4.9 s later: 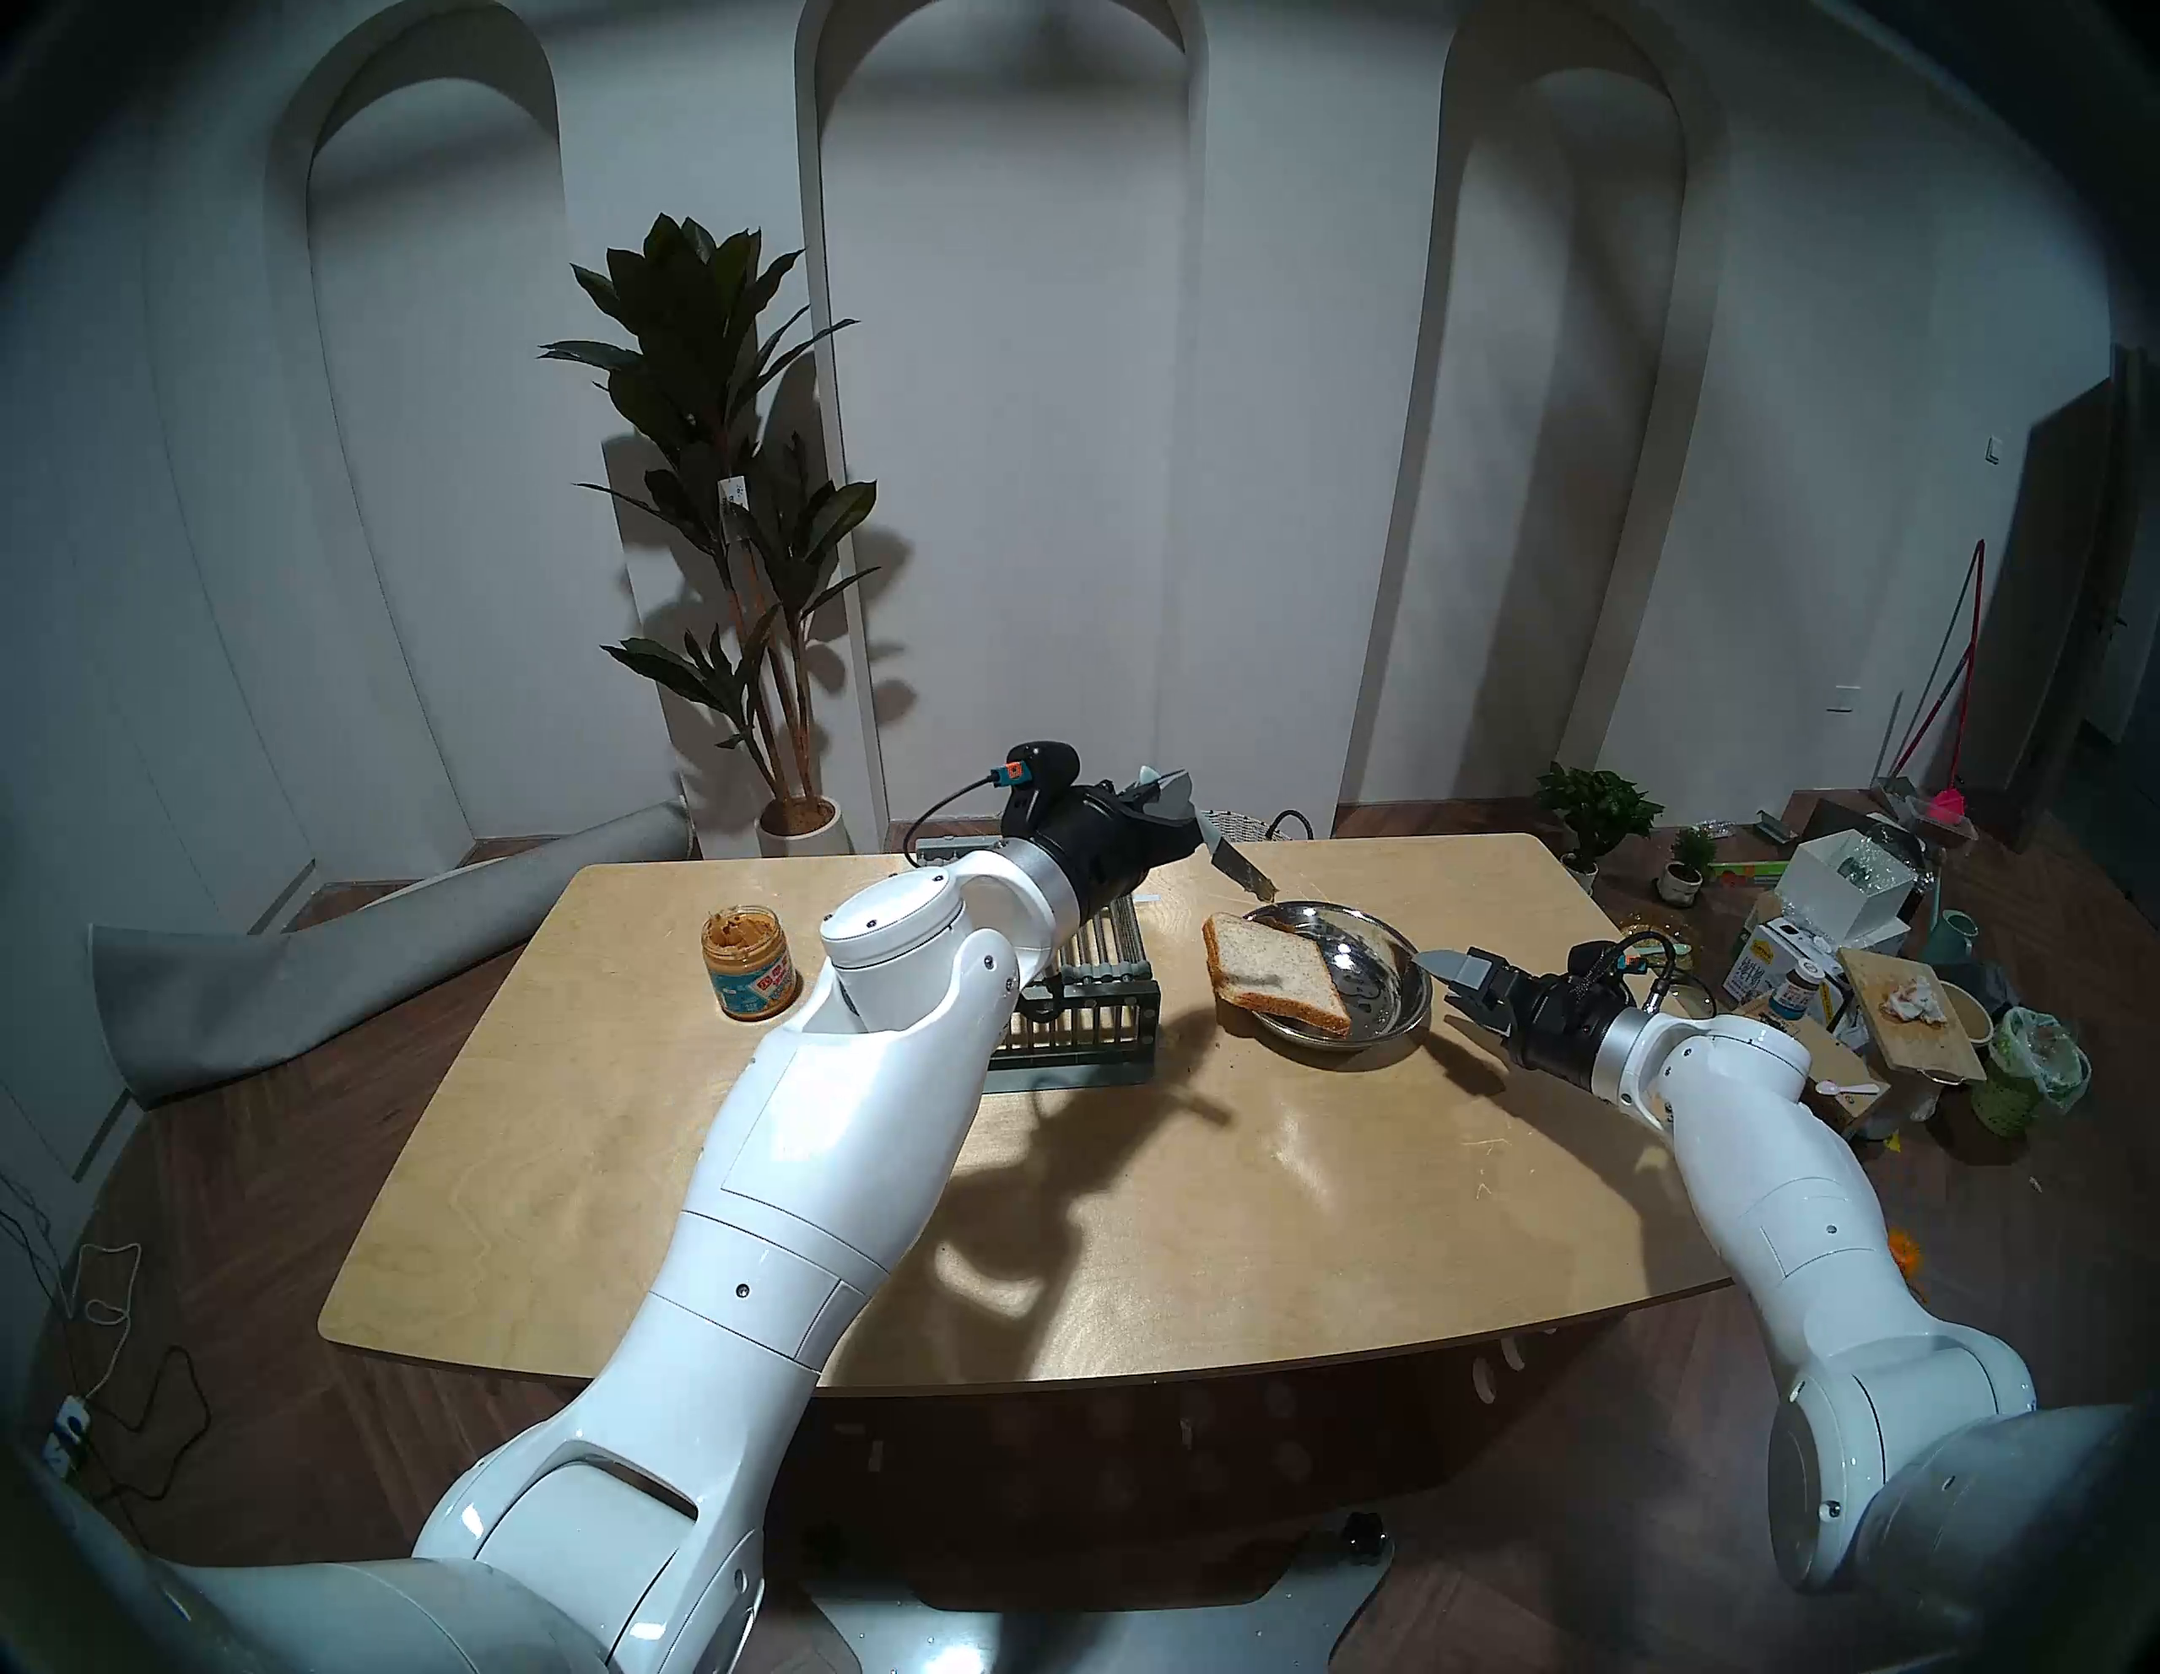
knife with grey-green handle: (1208, 837) (1214, 848) (1220, 858) (1225, 868) (1229, 878) (1232, 884) (1224, 895) (1235, 895) (1244, 906) (1248, 924) (1243, 953)
robot's left gripper: (1176, 771)/(1179, 771) (1191, 797)/(1193, 797) (1190, 794)/(1192, 794) (1179, 804)/(1182, 803) (1185, 821)/(1187, 820) (1198, 823)/(1200, 823) (1183, 834)/(1186, 833) (1196, 846)/(1198, 844) (1184, 866)/(1186, 864) (1199, 879)/(1201, 877) (1188, 900)/(1190, 899)
robot's right gripper: (1434, 992)/(1402, 957) (1441, 999)/(1408, 963) (1431, 1010)/(1403, 979) (1414, 1006)/(1395, 986) (1403, 997)/(1394, 988) (1397, 989)/(1396, 988) (1425, 989)/(1423, 988) stops

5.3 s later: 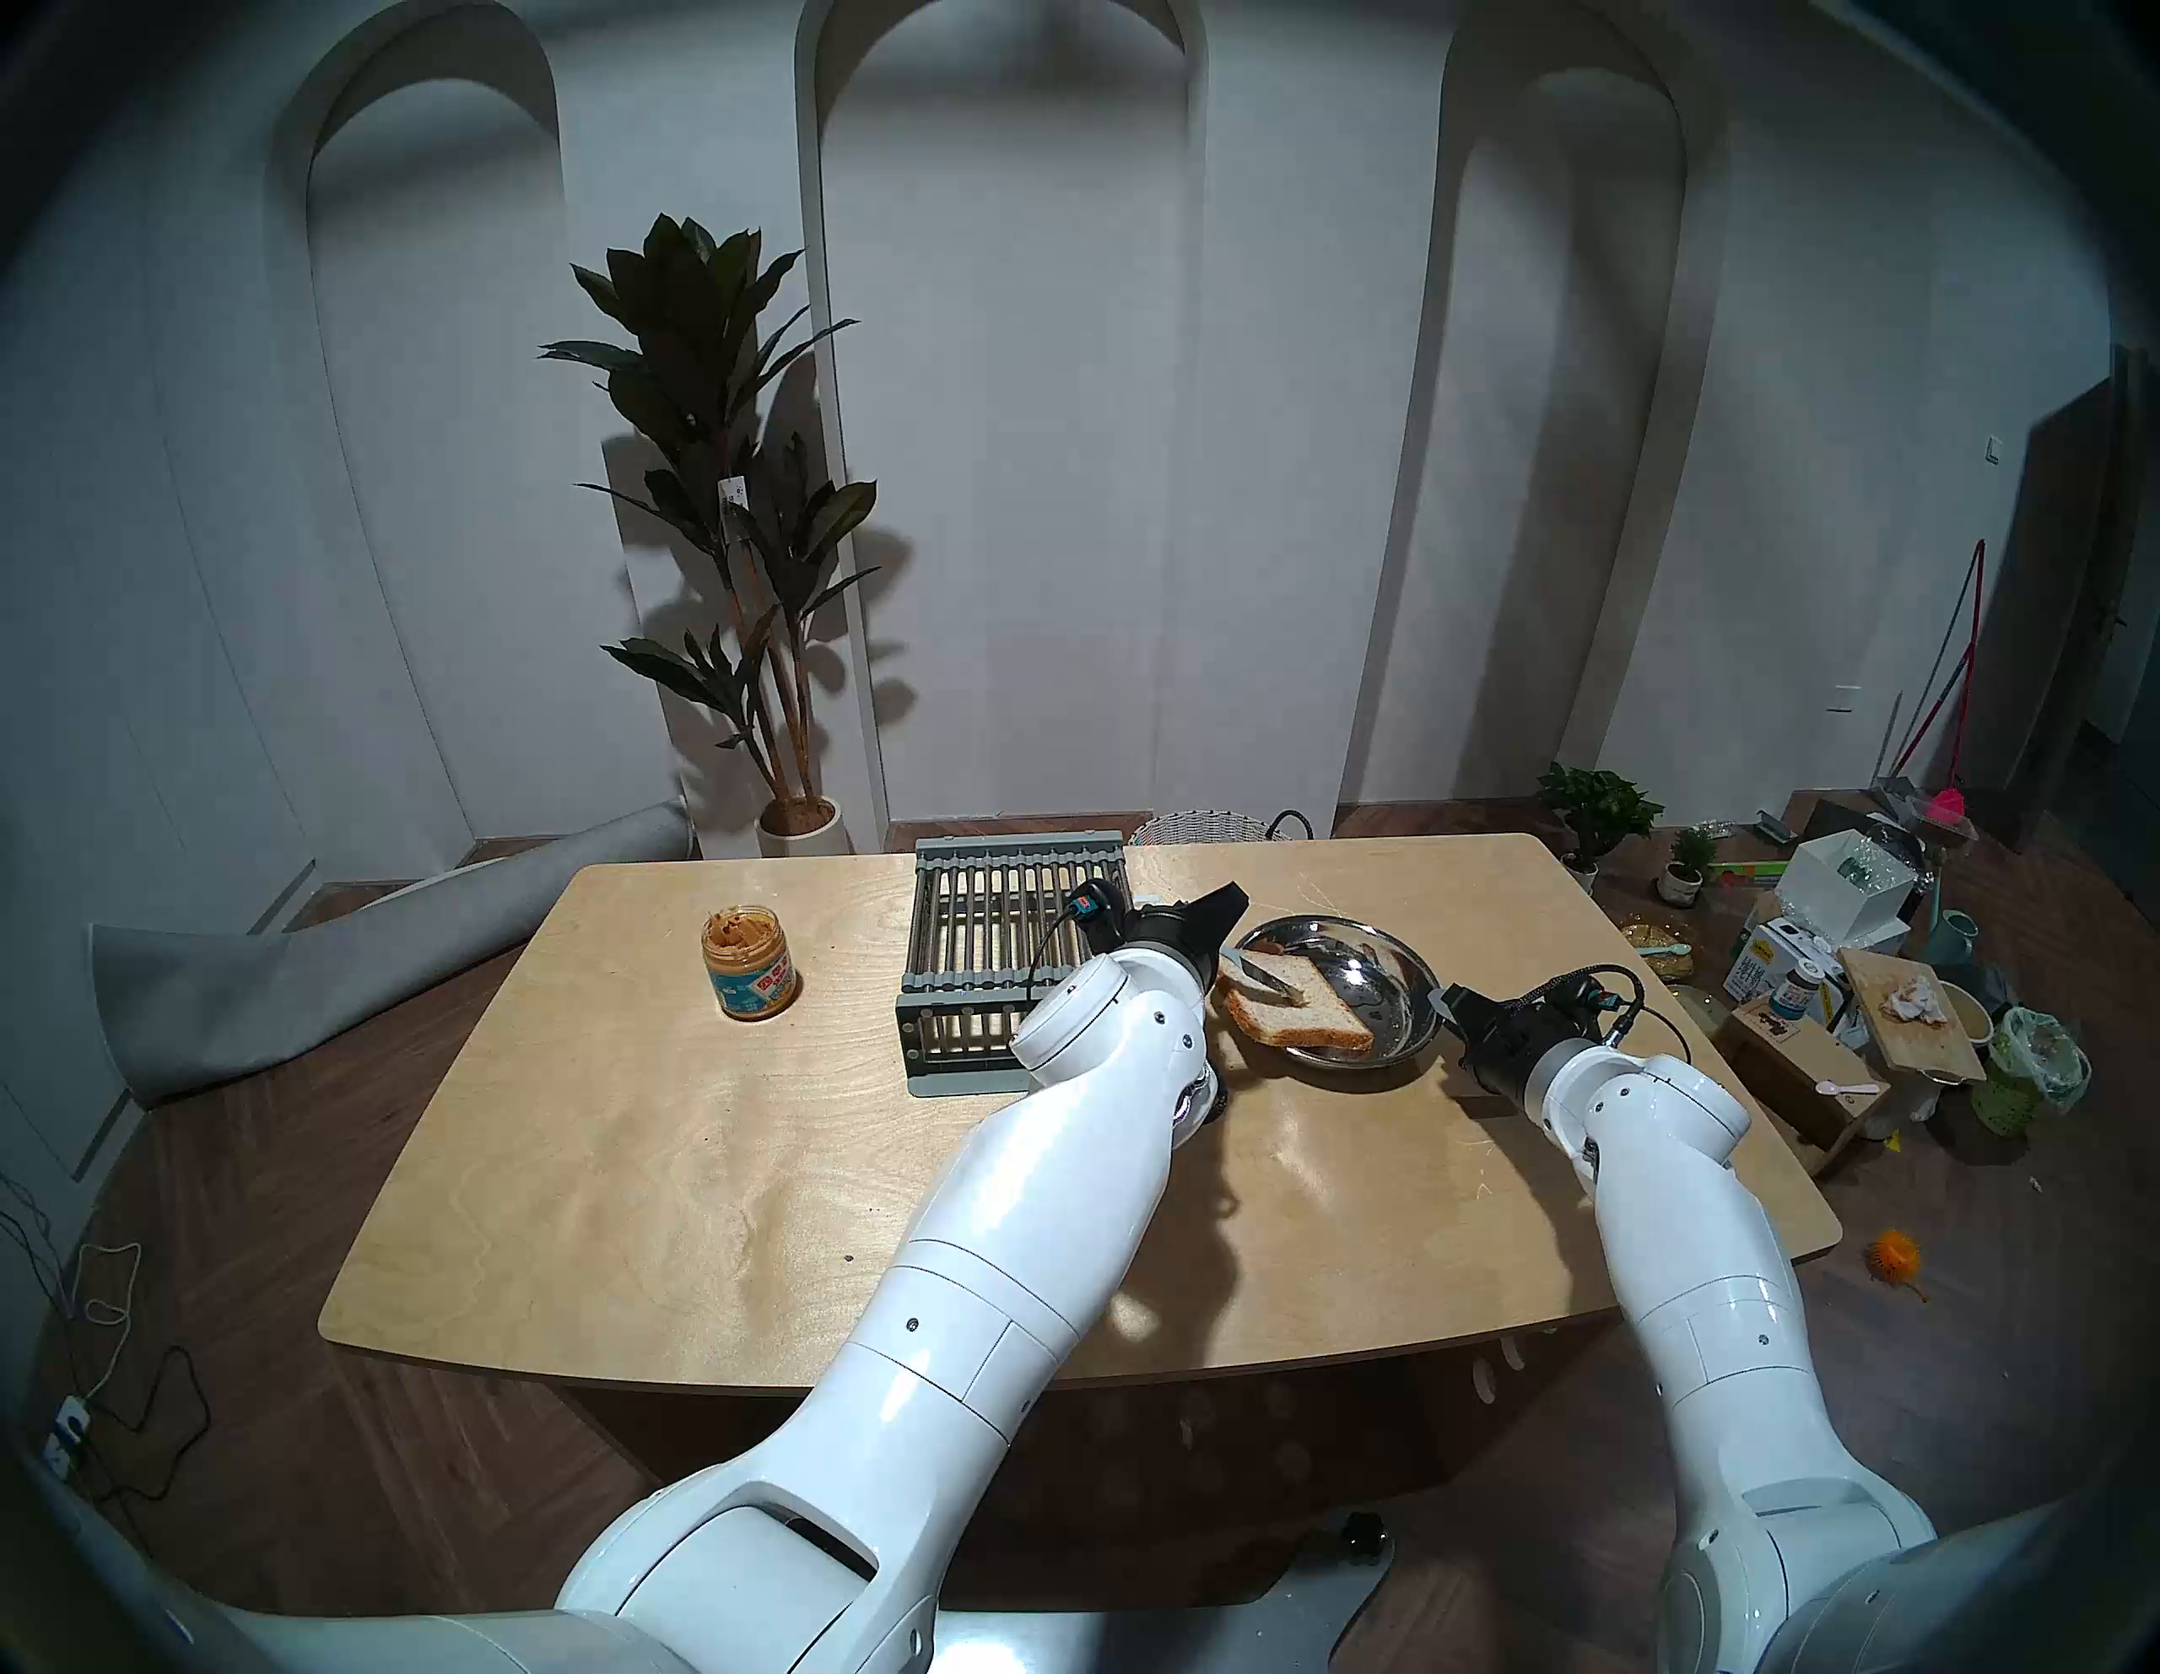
knife with grey-green handle: (1235, 965) (1239, 975) (1239, 975) (1232, 979) (1225, 985) (1198, 979) (1185, 969) (1179, 963) (1174, 955) (1180, 936) (1205, 911)
robot's left gripper: (1178, 914)/(1180, 912) (1178, 928)/(1180, 926) (1172, 930)/(1174, 929) (1159, 940)/(1161, 938) (1151, 945)/(1153, 943) (1128, 945)/(1130, 943) (1120, 935)/(1122, 934) (1106, 928)/(1108, 926) (1100, 907)/(1102, 905) (1113, 868)/(1115, 866) (1139, 843)/(1142, 842)

